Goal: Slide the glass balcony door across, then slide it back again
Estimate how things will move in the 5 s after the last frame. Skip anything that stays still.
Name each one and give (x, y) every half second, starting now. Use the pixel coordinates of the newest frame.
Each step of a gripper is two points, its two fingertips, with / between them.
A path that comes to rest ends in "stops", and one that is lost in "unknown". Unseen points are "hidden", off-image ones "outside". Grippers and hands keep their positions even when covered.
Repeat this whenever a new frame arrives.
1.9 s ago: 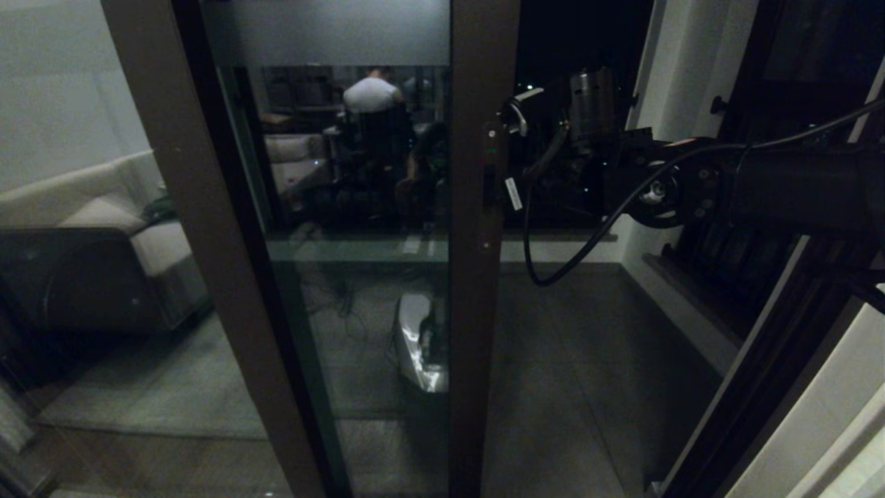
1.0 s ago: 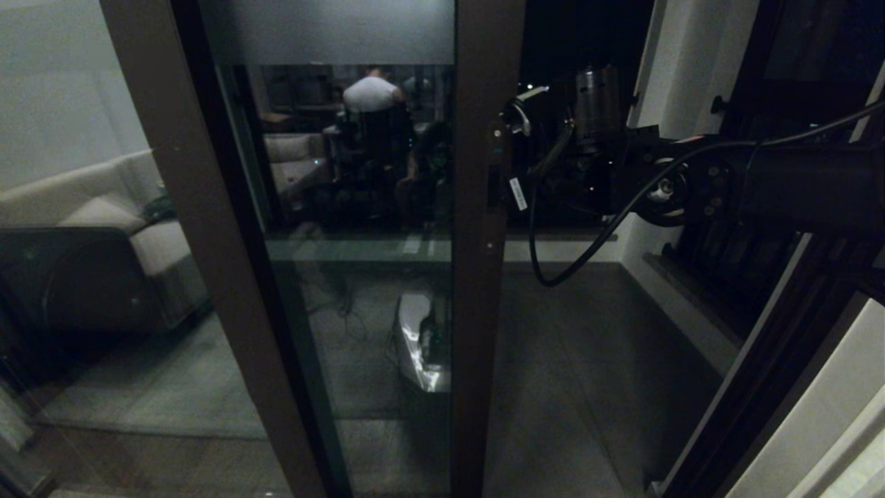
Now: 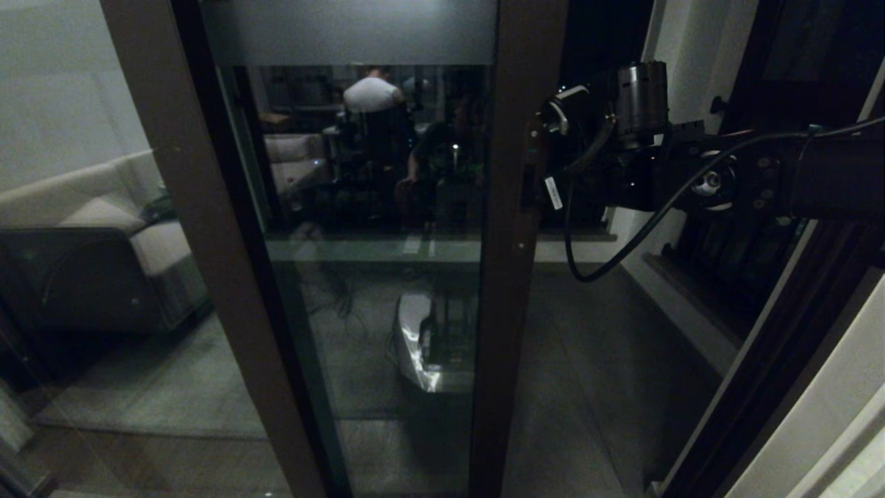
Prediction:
sliding glass door: (279, 245) (292, 245) (304, 244) (315, 243) (329, 242) (340, 242) (345, 243) (356, 244) (369, 245) (379, 246) (388, 247)
black robot gripper: (530, 192)/(530, 181) (552, 192)/(552, 181) (571, 194)/(571, 183) (590, 198)/(590, 187) (612, 199)/(612, 188) (627, 198)/(627, 187) (635, 198)/(635, 187) (648, 197)/(648, 186) (666, 193)/(666, 182) (679, 191)/(679, 180) (691, 191)/(691, 180)

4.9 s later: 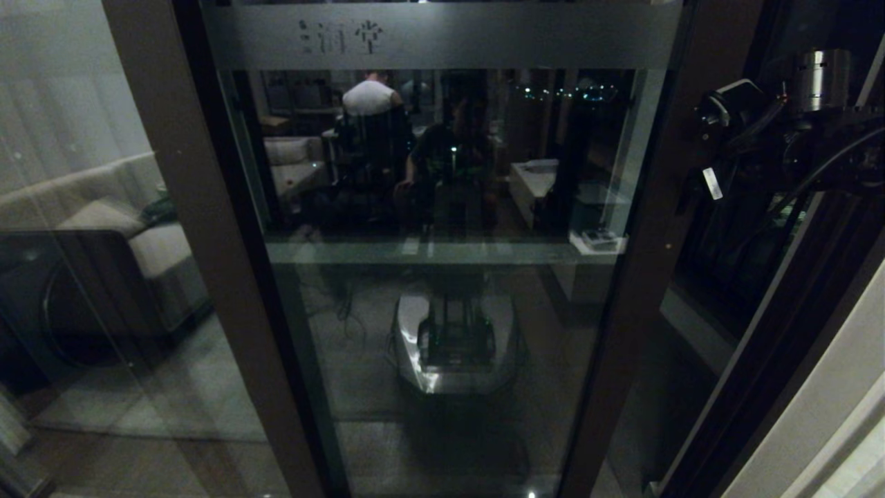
sliding glass door: (387, 248) (397, 245) (402, 241) (402, 241) (402, 242) (404, 242) (407, 242) (419, 243) (432, 243) (440, 243) (441, 243)
black robot gripper: (689, 191)/(689, 180) (706, 189)/(706, 178) (718, 187)/(718, 176) (720, 187)/(720, 176) (720, 190)/(720, 178) (721, 191)/(721, 180) (725, 191)/(725, 180) (740, 191)/(740, 180) (753, 192)/(753, 181) (761, 191)/(761, 180) (770, 182)/(770, 171)

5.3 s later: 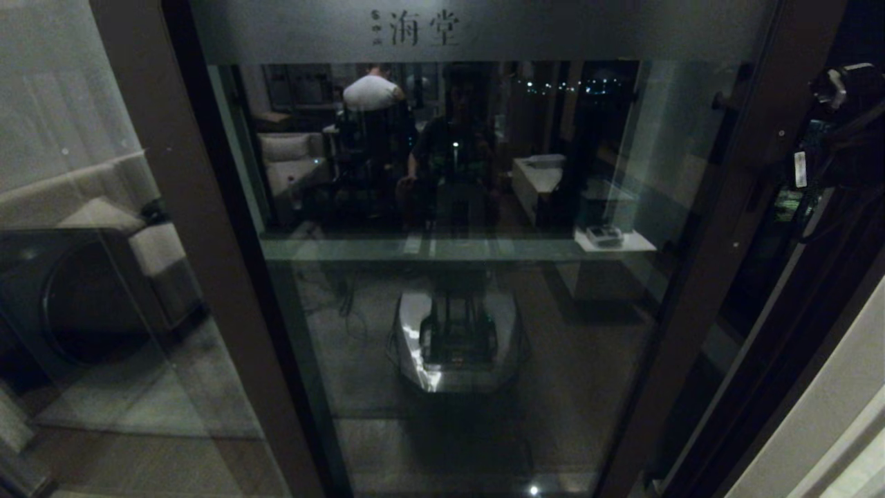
sliding glass door: (441, 243) (441, 243) (441, 243) (441, 243) (441, 243) (441, 244) (444, 245) (455, 245) (473, 245) (481, 245) (483, 245)
black robot gripper: (776, 174)/(776, 163) (773, 176)/(773, 165) (787, 175)/(787, 164) (801, 175)/(801, 164) (781, 179)/(782, 168) (766, 183)/(768, 172) (769, 183)/(770, 172) (780, 183)/(781, 172) (799, 184)/(800, 173) (809, 184)/(811, 173) (812, 182)/(813, 171)

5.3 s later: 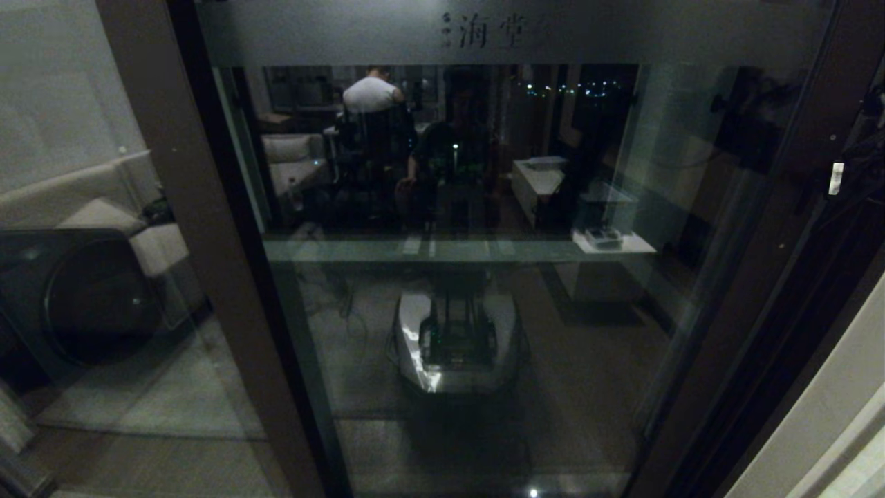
black robot gripper: (813, 181)/(814, 170) (822, 180)/(823, 169) (824, 178)/(826, 167) (854, 172)/(855, 160) outside outside outside (792, 176)/(794, 165) (801, 174)/(802, 163) (824, 172)/(825, 161) (823, 174)/(824, 163)

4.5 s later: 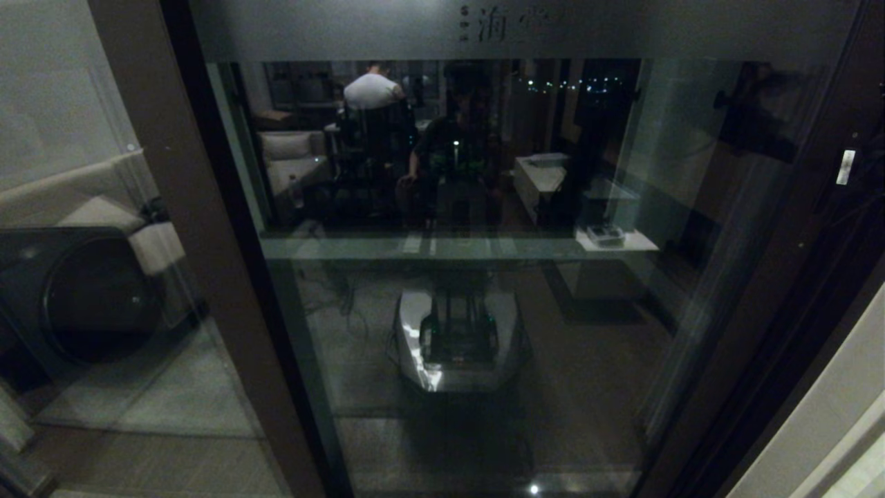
black robot gripper: (824, 172)/(826, 160) (823, 174)/(824, 163) (813, 178)/(814, 166) (809, 180)/(810, 169) (810, 179)/(811, 168) (817, 178)/(818, 167) (826, 178)/(827, 167) (816, 184)/(818, 173) (808, 189)/(810, 178) stops

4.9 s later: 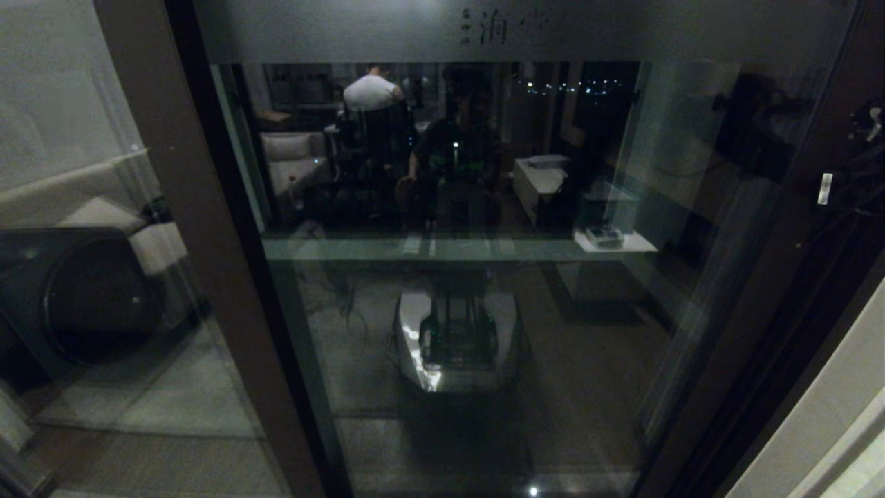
sliding glass door: (499, 243) (507, 243) (520, 242) stops
black robot gripper: (808, 190)/(809, 178) (814, 188)/(815, 177) (826, 188)/(827, 177) (833, 184)/(835, 173) (841, 181)/(843, 170) (826, 180)/(827, 169) (815, 183)/(816, 172) stops

